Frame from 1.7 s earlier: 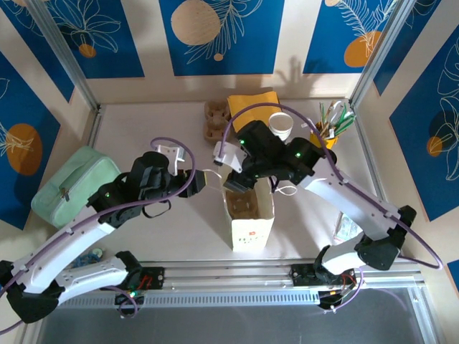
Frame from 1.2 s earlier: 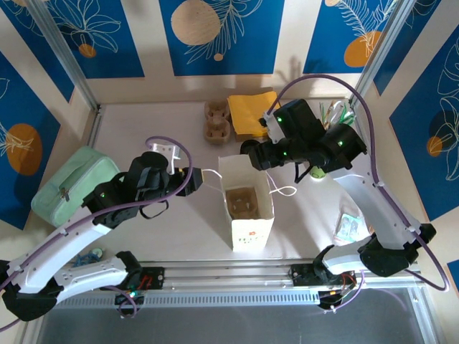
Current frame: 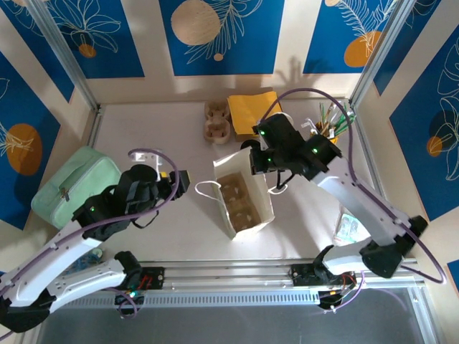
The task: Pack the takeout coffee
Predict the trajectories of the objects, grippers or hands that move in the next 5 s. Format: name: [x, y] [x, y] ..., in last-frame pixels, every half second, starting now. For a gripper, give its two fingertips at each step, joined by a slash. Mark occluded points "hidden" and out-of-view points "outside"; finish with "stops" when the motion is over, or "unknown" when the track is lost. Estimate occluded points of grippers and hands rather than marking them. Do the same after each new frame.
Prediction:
white paper bag: [244, 194] [236, 192] [228, 189] [227, 186] [230, 184] [228, 180] [228, 176] [232, 176] stops
brown pulp cup carrier: [239, 204] [235, 196] [230, 189] [230, 188] [233, 190] [228, 187] [227, 184] [231, 185] stops
robot's left gripper: [166, 174]/[185, 173] [155, 176]/[176, 174] [155, 176]/[176, 174] [155, 176]/[176, 174] [154, 178]/[174, 175] [153, 178]/[173, 175] [152, 179]/[173, 176] [152, 179]/[172, 177] [151, 179]/[172, 176] [157, 178]/[183, 181] [168, 175]/[193, 185]
robot's right gripper: [255, 160]/[255, 160] [253, 157]/[253, 157] [244, 153]/[244, 153] [243, 155]/[243, 155] [246, 148]/[246, 148] [242, 145]/[242, 145] [243, 137]/[243, 137] [245, 139]/[249, 142] [257, 132]/[270, 137] [293, 139]/[314, 144] [312, 155]/[336, 160]

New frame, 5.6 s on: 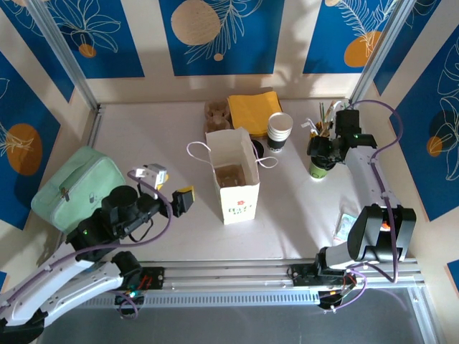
green coffee cup with black lid: [321, 165] [321, 165] [321, 165] [321, 165] [321, 164] [318, 165] [310, 169] [301, 175] [291, 180] stops
robot's right gripper: [315, 151]/[339, 156] [318, 151]/[341, 156] [316, 154]/[338, 159] [315, 155]/[336, 160] [315, 156]/[335, 160] [314, 155]/[332, 159] [298, 160]/[316, 162] [284, 171]/[303, 170] [281, 176]/[302, 174] stops

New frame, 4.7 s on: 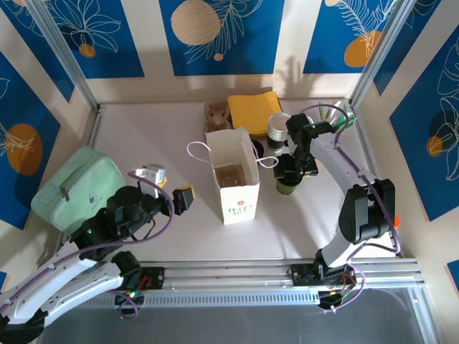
green coffee cup with black lid: [289, 181] [289, 181] [289, 181] [289, 181] [288, 182] [288, 177] [294, 162] [284, 145] [260, 133] [238, 156] [237, 172]
robot's left gripper: [168, 178]/[192, 186] [168, 178]/[192, 186] [168, 179]/[192, 186] [168, 179]/[192, 187] [168, 179]/[192, 186] [169, 179]/[194, 187] [173, 180]/[197, 187] [173, 182]/[197, 190] [174, 184]/[198, 191] [180, 184]/[203, 192] [191, 183]/[212, 191]
robot's right gripper: [282, 177]/[303, 175] [282, 175]/[303, 173] [282, 175]/[302, 174] [281, 176]/[302, 174] [282, 177]/[300, 174] [279, 173]/[297, 169] [290, 163]/[310, 159] [285, 140]/[306, 137] [261, 126]/[283, 122] [235, 155]/[254, 147] [232, 171]/[250, 162]

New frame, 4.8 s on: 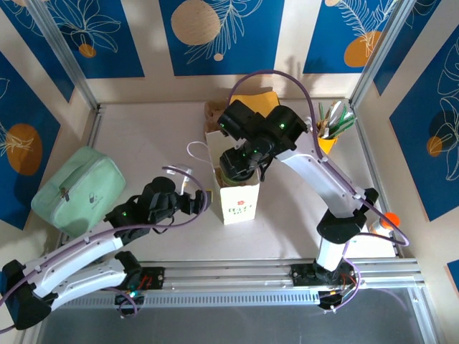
green coffee cup with black lid: [236, 171] [239, 175] [239, 177] [238, 179] [236, 181] [239, 184] [237, 186] [237, 189] [238, 191] stops
robot's left gripper: [186, 183]/[209, 191] [197, 186]/[218, 196] [208, 189]/[227, 201] [202, 188]/[223, 201] [200, 188]/[220, 201] [197, 189]/[218, 202] stops
robot's right gripper: [232, 169]/[250, 160] [233, 174]/[251, 165] [232, 176]/[249, 167] [225, 171]/[243, 163] [230, 177]/[247, 169] [232, 183]/[249, 175] [231, 187]/[247, 179] [231, 190]/[247, 182] [231, 190]/[248, 183] stops

